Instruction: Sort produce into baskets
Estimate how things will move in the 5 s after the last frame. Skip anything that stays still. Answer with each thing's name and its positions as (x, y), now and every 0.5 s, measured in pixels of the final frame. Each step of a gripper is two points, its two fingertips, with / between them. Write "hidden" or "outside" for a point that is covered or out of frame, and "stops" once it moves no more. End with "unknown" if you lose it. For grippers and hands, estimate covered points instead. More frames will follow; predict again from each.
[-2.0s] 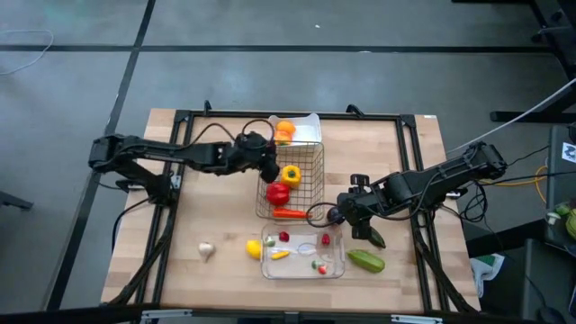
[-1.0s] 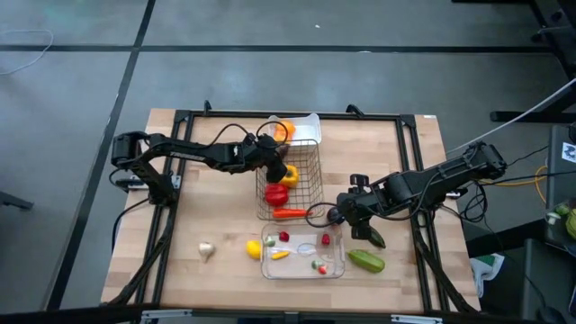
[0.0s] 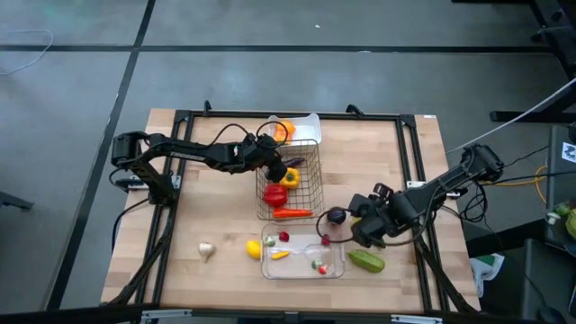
robot's left gripper: (274, 148)/(283, 157) (274, 148)/(283, 157) (274, 148)/(283, 157) (274, 148)/(282, 157) (274, 148)/(282, 157) (274, 148)/(282, 157) (274, 148)/(283, 157) (273, 139)/(281, 149) (269, 132)/(277, 142) stops
robot's right gripper: (358, 219)/(363, 208) (374, 216)/(378, 205) (365, 229)/(370, 219) (360, 228)/(365, 219) (359, 230)/(364, 221) (360, 228)/(364, 222) (362, 214)/(366, 207) (329, 180)/(332, 172) (295, 154)/(298, 146) (283, 153)/(286, 146) (283, 156)/(286, 148)

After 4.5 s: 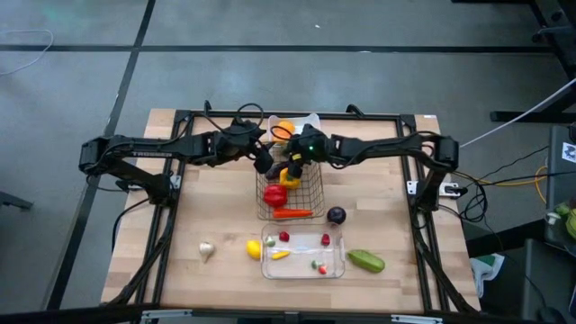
robot's left gripper: (267, 132)/(275, 142) (267, 132)/(275, 143) (267, 133)/(274, 143) (262, 138)/(268, 150) (230, 188)/(234, 200) (205, 217)/(211, 227) (201, 233)/(208, 244) (204, 241)/(211, 252) stops
robot's right gripper: (283, 153)/(286, 146) (283, 156)/(286, 148) (283, 156)/(289, 142) (282, 154)/(290, 138) (284, 148)/(290, 130) (292, 156)/(297, 138) (298, 169)/(301, 149) (297, 174)/(300, 154) (298, 174)/(300, 154) (298, 174)/(300, 154) (307, 175)/(310, 155)

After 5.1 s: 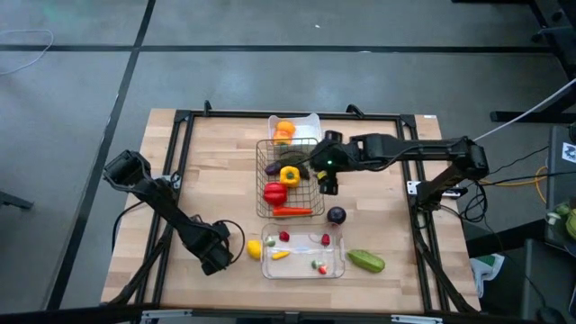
white garlic bulb: hidden hidden hidden hidden hidden (287, 194) hidden hidden (302, 200) (300, 196) (299, 195)
robot's left gripper: (203, 242)/(207, 251) (217, 243)/(221, 252) (237, 237)/(239, 247) (267, 216)/(267, 227) (285, 190)/(285, 201) (288, 190)/(289, 201) (287, 194)/(287, 205) stops
robot's right gripper: (314, 175)/(316, 155) (334, 182)/(338, 161) (355, 184)/(362, 163) (361, 192)/(369, 173) (360, 208)/(366, 189) (355, 210)/(361, 191) (354, 213)/(360, 192) (352, 212)/(360, 189) (353, 214)/(362, 191) (355, 225)/(363, 202) (361, 256)/(365, 232)

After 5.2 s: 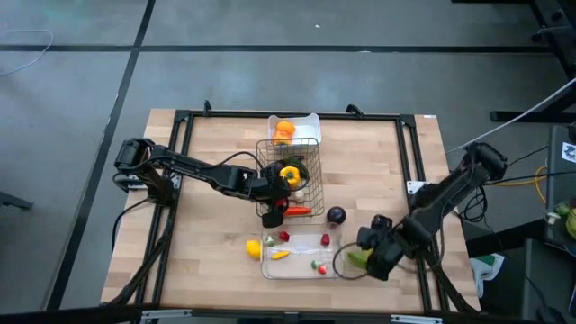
light green gourd: (366, 261) hidden hidden hidden hidden (312, 196) (299, 192) (297, 195) stops
robot's left gripper: (286, 192)/(288, 207) (286, 192)/(288, 207) (286, 192)/(288, 207) (291, 191)/(293, 207) (293, 191)/(294, 207) (288, 185)/(290, 201) (265, 189)/(266, 206) (254, 200)/(254, 217) (250, 212)/(249, 230) stops
robot's right gripper: (364, 263)/(368, 239) (366, 271)/(370, 247) (366, 266)/(369, 248) (366, 252)/(367, 240) (360, 230)/(360, 216) (320, 205)/(320, 191) (300, 194)/(301, 181) (298, 201)/(298, 189) (299, 201)/(299, 189) (298, 198)/(299, 186) (298, 196)/(300, 184)

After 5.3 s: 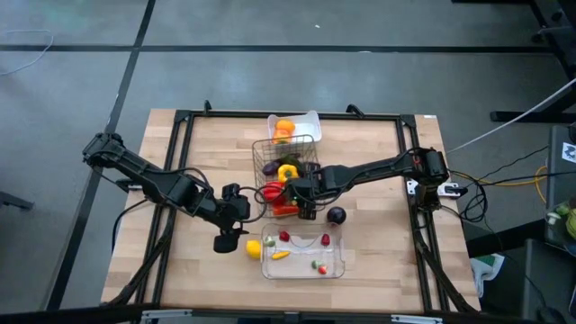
robot's left gripper: (249, 215)/(248, 233) (249, 216)/(248, 233) (249, 216)/(248, 233) (249, 216)/(248, 233) (249, 216)/(248, 233) (251, 216)/(251, 233) (251, 234)/(247, 251) (257, 241)/(251, 257) (260, 244)/(254, 259) (258, 247)/(253, 259) (256, 243)/(251, 257)
robot's right gripper: (301, 197)/(302, 184) (299, 197)/(301, 185) (298, 196)/(300, 183) (300, 199)/(304, 177) (303, 191)/(306, 167) (331, 201)/(336, 175) (347, 216)/(349, 189) (346, 216)/(349, 190) (345, 217)/(348, 191) (352, 213)/(355, 187) (356, 214)/(361, 190)

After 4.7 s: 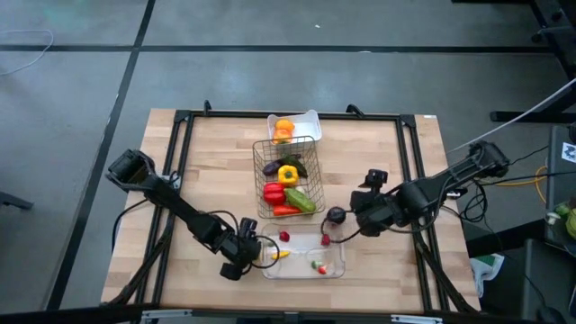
yellow lemon: (253, 251) (254, 232) (269, 174) (281, 118) (277, 117) (276, 119) stops
robot's left gripper: (258, 246)/(253, 259) (257, 235)/(252, 250) (274, 158)/(277, 173) (280, 114)/(288, 125) (276, 118)/(285, 125) (271, 117)/(283, 123) stops
robot's right gripper: (355, 212)/(360, 187) (353, 216)/(359, 192) (349, 218)/(354, 195) (347, 219)/(352, 196) (346, 219)/(351, 196) (346, 219)/(351, 196) (346, 219)/(351, 196) (346, 223)/(347, 199) (343, 228)/(339, 206) (341, 226)/(336, 205) (336, 223)/(332, 202)

